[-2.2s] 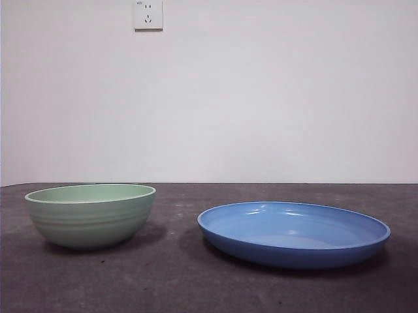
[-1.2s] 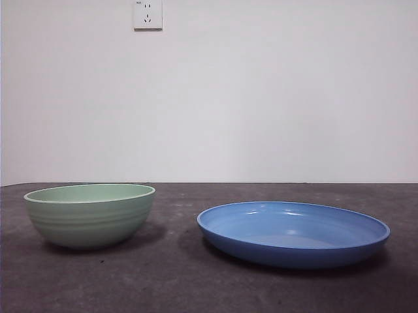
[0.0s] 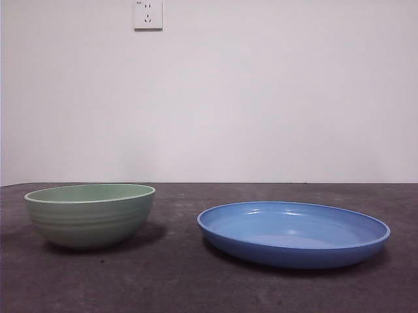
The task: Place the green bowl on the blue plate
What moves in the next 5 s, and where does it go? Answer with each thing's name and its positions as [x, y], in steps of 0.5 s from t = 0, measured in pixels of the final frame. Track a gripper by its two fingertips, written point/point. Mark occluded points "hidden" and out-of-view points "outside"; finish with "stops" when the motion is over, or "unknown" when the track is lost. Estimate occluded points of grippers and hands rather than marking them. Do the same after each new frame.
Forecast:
green bowl: [90, 216] [90, 216] [90, 216] [90, 216] [90, 216] [90, 216] [90, 216] [90, 216] [91, 211] [105, 182] [181, 126]
left gripper: outside outside outside outside [13, 72]/[73, 30] [12, 166]/[79, 136] [19, 211]/[82, 189] [33, 213]/[66, 205] [39, 210]/[56, 205] [52, 178]/[66, 176] [129, 128]/[138, 125]

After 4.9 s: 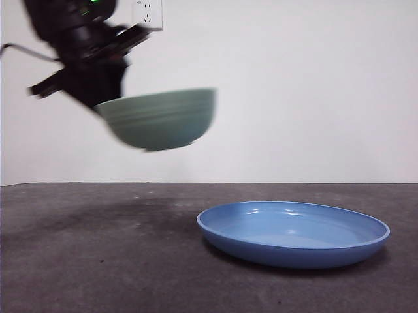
green bowl: [157, 119] [270, 154] [295, 204] [293, 213] stops
left gripper: [106, 121]/[116, 117] [214, 158]/[223, 154] [239, 201]/[247, 198] [232, 195]/[252, 187] [210, 128]/[267, 104] outside outside outside outside outside outside
right gripper: outside outside outside outside outside outside outside outside outside [387, 55]/[417, 79] [371, 157]/[414, 177]

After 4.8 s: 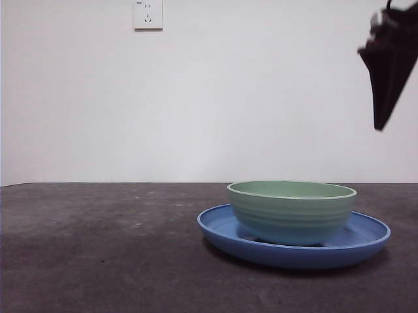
green bowl: [292, 213] [292, 213] [292, 213] [292, 213] [284, 200] [226, 172] [188, 191] [184, 211] stops
blue plate: [293, 235] [293, 235] [293, 235] [293, 235] [287, 222] [226, 193] [183, 212] [180, 233] stops
right gripper: [378, 130]/[417, 152] [360, 202]/[406, 219] [353, 210]/[382, 223] [352, 223]/[364, 227] [347, 216]/[353, 216] [291, 188]/[297, 189] [255, 208]/[261, 209] [248, 216]/[273, 229] [280, 50]/[342, 82] outside outside

